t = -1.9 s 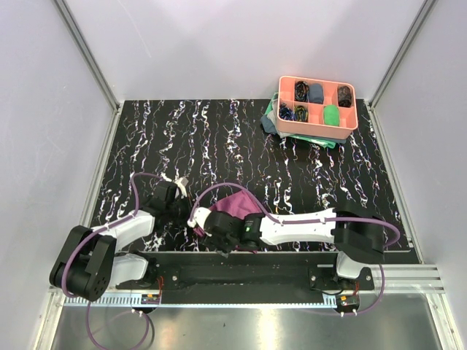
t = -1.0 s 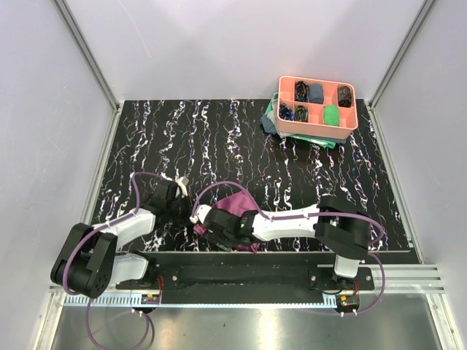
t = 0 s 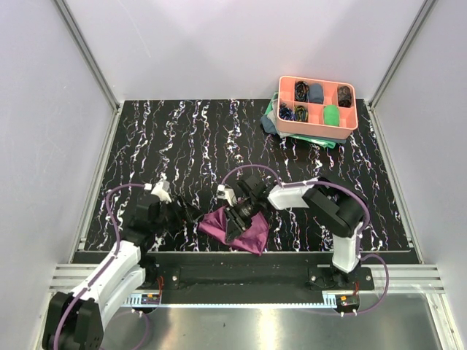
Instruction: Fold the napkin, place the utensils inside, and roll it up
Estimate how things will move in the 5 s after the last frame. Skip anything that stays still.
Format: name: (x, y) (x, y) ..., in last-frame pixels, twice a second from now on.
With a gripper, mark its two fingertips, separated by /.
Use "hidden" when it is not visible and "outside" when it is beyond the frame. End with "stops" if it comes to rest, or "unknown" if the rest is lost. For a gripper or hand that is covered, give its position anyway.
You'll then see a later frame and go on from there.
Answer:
magenta cloth napkin: (238, 228) (240, 226) (241, 225) (242, 224) (244, 225) (244, 224) (242, 220) (240, 215) (239, 213) stops
robot's left gripper: (187, 217)/(201, 212) (195, 214)/(207, 212) (202, 216)/(208, 215) (208, 214)/(208, 214) (214, 212)/(214, 212) (214, 213)/(214, 213) (214, 213)/(214, 213) (208, 217)/(214, 216) (199, 216)/(209, 214) (195, 215)/(207, 212) (192, 215)/(204, 211)
robot's right gripper: (227, 241)/(228, 240) (228, 234)/(229, 235) (228, 232)/(229, 232) (226, 228)/(230, 230) (229, 217)/(238, 212) (224, 237)/(233, 223) (228, 238)/(234, 226) (227, 233)/(234, 223) (225, 235)/(234, 218) stops

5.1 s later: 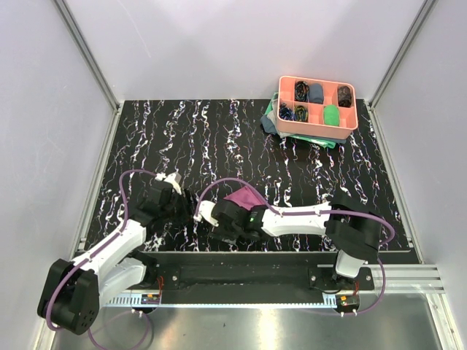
magenta cloth napkin: (239, 211) (236, 211) (234, 220) (232, 221) (229, 222) (229, 222) (229, 222) (228, 222) (227, 221) (227, 222) (227, 225)
robot's left gripper: (191, 215)/(204, 211) (190, 215)/(203, 211) (189, 213)/(201, 209) (194, 215)/(205, 212) (196, 220)/(201, 218) (197, 219)/(202, 217) (198, 218)/(203, 216) (197, 217)/(204, 215) (188, 216)/(204, 211) (181, 210)/(198, 204) (190, 212)/(202, 208)
robot's right gripper: (225, 233)/(231, 215) (227, 224)/(232, 212) (227, 225)/(230, 217) (219, 227)/(222, 221) (216, 229)/(221, 222) (221, 220)/(229, 207) (216, 233)/(221, 218) (219, 232)/(224, 218) (220, 221)/(221, 217) (220, 225)/(221, 222) (221, 226)/(223, 225)

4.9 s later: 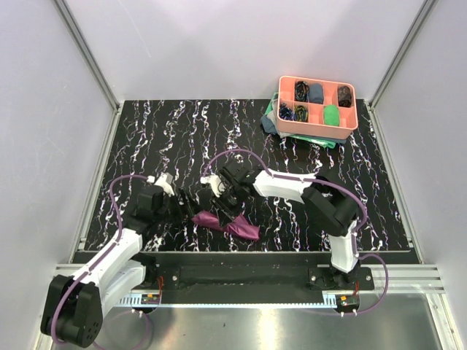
robot's left gripper: (187, 213)/(202, 208) (192, 215)/(203, 212) (199, 212)/(200, 212) (200, 212)/(201, 211) (200, 211)/(202, 211) (195, 210)/(206, 205) (184, 204)/(200, 197) (186, 211)/(200, 204) (192, 204)/(204, 198) (199, 186)/(210, 180) (175, 173)/(190, 162)
robot's right gripper: (221, 226)/(223, 224) (220, 227)/(221, 226) (218, 227)/(222, 223) (215, 227)/(221, 211) (217, 233)/(222, 215) (220, 230)/(226, 213) (218, 224)/(222, 215) (214, 224)/(221, 216) (215, 214)/(225, 201) (208, 226)/(218, 212) (206, 239)/(216, 225)

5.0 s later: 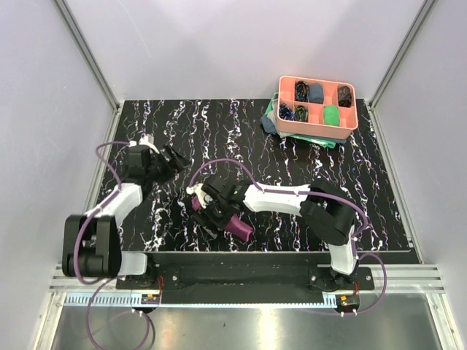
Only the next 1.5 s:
magenta cloth napkin: (223, 219) (228, 208) (236, 199) (238, 198)
robot's left gripper: (175, 173)/(190, 162) (163, 176)/(180, 164) (155, 178)/(173, 167) (153, 177)/(174, 174)
robot's right gripper: (206, 239)/(216, 225) (209, 228)/(221, 215) (212, 213)/(225, 202) (236, 170)/(254, 164)

